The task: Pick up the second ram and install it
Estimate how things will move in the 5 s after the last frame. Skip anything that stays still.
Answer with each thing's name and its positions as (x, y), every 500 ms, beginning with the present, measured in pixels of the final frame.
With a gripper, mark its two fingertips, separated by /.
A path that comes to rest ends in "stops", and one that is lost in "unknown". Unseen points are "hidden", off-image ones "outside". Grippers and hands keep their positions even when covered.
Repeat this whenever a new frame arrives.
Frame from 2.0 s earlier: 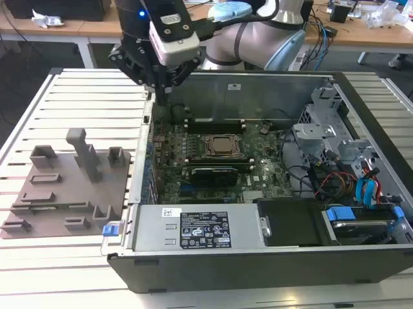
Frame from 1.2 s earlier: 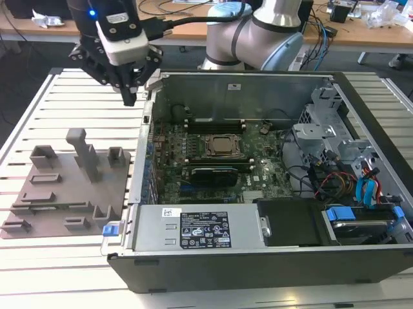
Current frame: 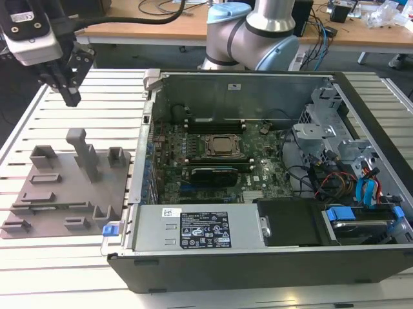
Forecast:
gripper: (72, 105)/(71, 105) (57, 108)/(57, 108) (44, 115)/(43, 115) (35, 123)/(35, 123) (27, 138)/(26, 138) (27, 138)/(26, 138) (26, 138)/(26, 138) (25, 137)/(25, 137) stops

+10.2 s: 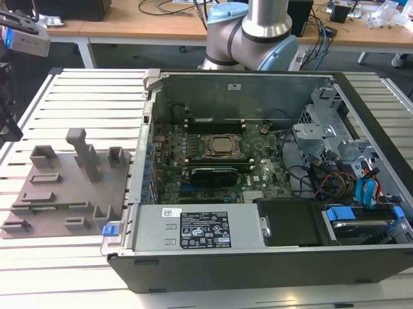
gripper: (17, 139)/(17, 139) (16, 139)/(16, 139) (18, 139)/(18, 139) (19, 139)/(18, 140) (21, 134)/(16, 144) (24, 140)/(19, 150) (25, 142)/(20, 152) (26, 144)/(21, 154) (27, 146)/(22, 156) (28, 148)/(24, 158) (30, 151)/(26, 161)

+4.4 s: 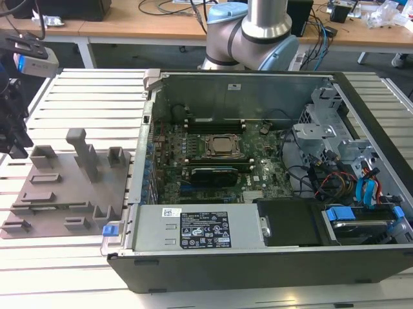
gripper: (28, 147)/(23, 157) (30, 150)/(25, 160) (31, 154)/(27, 164) (33, 156)/(29, 166) (35, 160)/(31, 170) (36, 165)/(32, 174) (36, 167)/(33, 177) (37, 170)/(34, 180) (37, 171)/(34, 181) (38, 174)/(35, 184) (41, 182)/(38, 192)

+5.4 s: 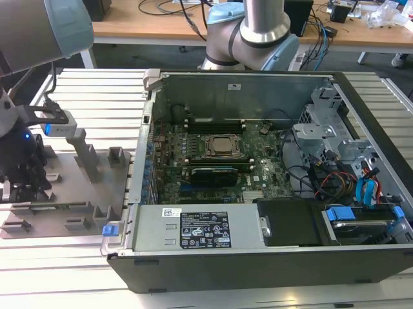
green RAM stick: (50, 206) (50, 206) (50, 206) (50, 206) (50, 206) (49, 205) (49, 204) (49, 203) (47, 201) (43, 195) (39, 190)
gripper: (45, 188)/(43, 198) (49, 195)/(47, 205) (52, 202)/(49, 211) (53, 203)/(51, 213) (52, 207)/(52, 208) (52, 207)/(52, 208) (53, 207)/(52, 208) (52, 206)/(52, 208) (49, 201)/(48, 203) (44, 196)/(44, 197) (40, 188)/(39, 190)

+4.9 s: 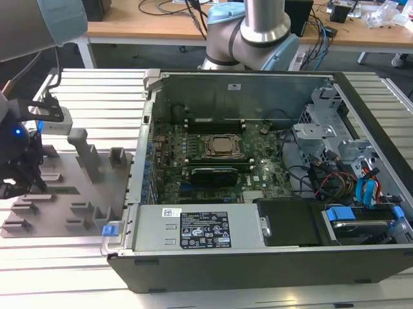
green RAM stick: (40, 191) (37, 187) (34, 183) (30, 178) (26, 172) (22, 164) (15, 154) (12, 147) (9, 142) (6, 132) (3, 124)
gripper: (41, 190)/(40, 191) (38, 185)/(37, 187) (35, 181)/(34, 183) (31, 177)/(30, 179) (26, 170)/(25, 172) (20, 163)/(19, 165) (12, 153)/(11, 155) (7, 147)/(6, 149) (1, 138)/(0, 140) outside outside

